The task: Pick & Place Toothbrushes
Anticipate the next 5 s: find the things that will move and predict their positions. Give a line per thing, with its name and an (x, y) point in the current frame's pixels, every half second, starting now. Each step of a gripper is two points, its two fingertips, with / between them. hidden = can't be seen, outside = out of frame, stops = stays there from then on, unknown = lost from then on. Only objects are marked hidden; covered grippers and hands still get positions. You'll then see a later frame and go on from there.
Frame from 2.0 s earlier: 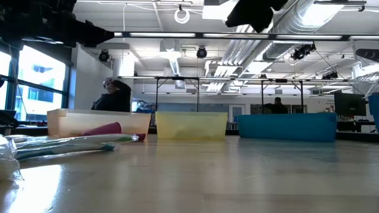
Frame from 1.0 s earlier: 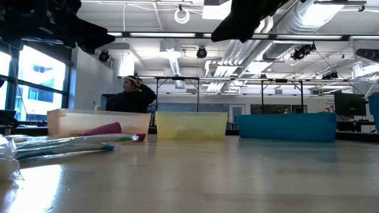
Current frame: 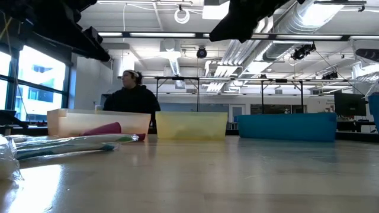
green wrapped toothbrush: (76, 141) (76, 141) (76, 141) (75, 141) (75, 141) (75, 142) (78, 143) (117, 108) (155, 74) (187, 52) (189, 79)
orange wrapped toothbrush: (18, 148) (18, 148) (18, 148) (18, 148) (19, 149) (19, 148) (27, 140) (39, 141) (51, 141) (60, 142) (60, 142)
robot's left gripper: (109, 58)/(97, 51) (73, 94)/(55, 85) (84, 113)/(66, 104) (71, 141)/(55, 138) (68, 147)/(53, 145) (65, 148)/(51, 146) (59, 146)/(58, 146) (128, 95)/(127, 94) (169, 60)/(169, 59) (188, 50)/(188, 49) (199, 84)/(199, 83)
robot's right gripper: (210, 37)/(211, 39) (212, 40)/(212, 42) (212, 40)/(213, 42) (212, 40)/(213, 42) (216, 45)/(216, 46) (216, 45)/(216, 46) (216, 45)/(216, 47) (223, 48)/(222, 50) (241, 21)/(240, 24) (250, 5)/(248, 8) (250, 7)/(249, 10)

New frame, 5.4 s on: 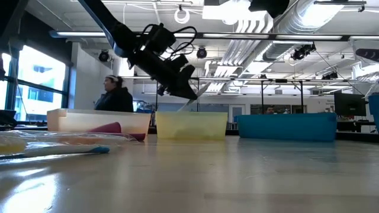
robot's left gripper: (195, 98)/(195, 98) (188, 108)/(189, 108) (187, 108)/(190, 107) (188, 106)/(191, 106) (188, 106)/(192, 105) (188, 82)/(191, 83) (180, 54)/(181, 55) (139, 34)/(136, 34) outside outside outside
robot's right gripper: (250, 7)/(249, 10) (251, 7)/(249, 10) (251, 8)/(249, 11) (251, 8)/(250, 11) outside/(243, 1) (240, 2)/(240, 5) (233, 16)/(233, 19) (220, 24)/(220, 27) (213, 15)/(214, 18) stops

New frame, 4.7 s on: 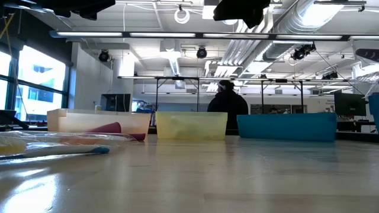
robot's left gripper: outside outside outside outside (121, 19)/(114, 12) (108, 33)/(98, 21) (113, 12)/outside (103, 57)/(99, 46) (71, 97)/(67, 91) (91, 104)/(91, 100) (107, 107)/(107, 104)
robot's right gripper: (214, 15)/(214, 19) (215, 16)/(215, 19) (224, 14)/(223, 14) (224, 12)/(224, 12) (223, 11)/(223, 11) (232, 2)/(232, 2) outside outside outside outside outside

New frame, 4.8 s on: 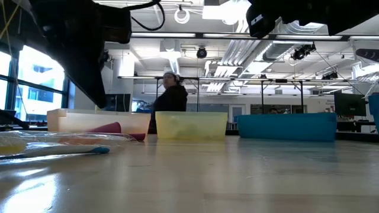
orange wrapped toothbrush: (60, 142) (60, 142) (61, 141) (62, 141) (79, 132) (119, 112) (151, 87) (173, 53) (187, 32) (186, 29) (187, 22)
blue and white wrapped toothbrush: (52, 151) (52, 151) (51, 150) (49, 149) (50, 147) (53, 145) stops
robot's left gripper: (106, 105)/(105, 102) (102, 125)/(106, 122) (99, 144)/(105, 143) (99, 146)/(105, 147) (104, 147)/(105, 147) (161, 118)/(161, 117) (178, 82)/(178, 81) (192, 43)/(192, 43) (199, 20)/(199, 19) (194, 20)/(193, 20) (194, 4)/(194, 3)
robot's right gripper: outside outside (240, 4)/(240, 4) (241, 4)/(240, 5) (241, 6)/(241, 6) (243, 8)/(243, 8) outside outside (239, 6)/(239, 7) (230, 17)/(230, 17) (207, 12)/(208, 13)

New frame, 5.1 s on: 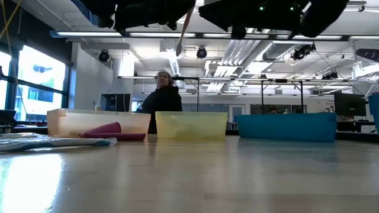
orange wrapped toothbrush: (187, 21) (188, 17) (191, 17) (194, 17) (196, 21) (196, 21) (196, 20) (197, 20) (219, 30) (253, 55) (270, 83)
robot's left gripper: (194, 3)/(194, 2) outside outside outside outside outside (206, 1)/outside outside (189, 5)/outside (189, 11)/(183, 4) (189, 14)/(183, 7)
robot's right gripper: (202, 10)/(202, 13) (191, 6)/(194, 14) (192, 9)/(194, 14) (192, 9)/(193, 13) (192, 11)/(192, 11) (192, 11)/(192, 11) (192, 11)/(192, 11) (192, 11)/(192, 11) (206, 26)/(206, 26) (248, 48)/(248, 48) (268, 90)/(269, 90)

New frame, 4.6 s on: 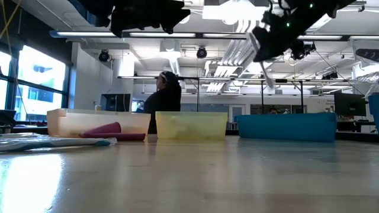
orange wrapped toothbrush: (261, 61) (272, 88) (283, 116) hidden hidden hidden hidden hidden hidden hidden hidden
robot's left gripper: (189, 11)/(183, 5) (189, 15)/(183, 8) (189, 15)/(183, 8) (189, 16)/(183, 8) (189, 19)/(183, 12) (188, 39)/(186, 35) (185, 47)/(184, 46) (158, 33)/(158, 33) (126, 30)/(126, 30) (110, 40)/(109, 40) (75, 66)/(75, 66)
robot's right gripper: (254, 57)/(254, 57) (270, 97)/(271, 97) (280, 119)/(281, 119) (278, 120)/(283, 119) (258, 92)/(260, 93) (238, 61)/(239, 61) (231, 48)/(231, 48) (229, 44)/(229, 44) (226, 37)/(226, 37) (224, 31)/(224, 32) (225, 35)/(225, 35)

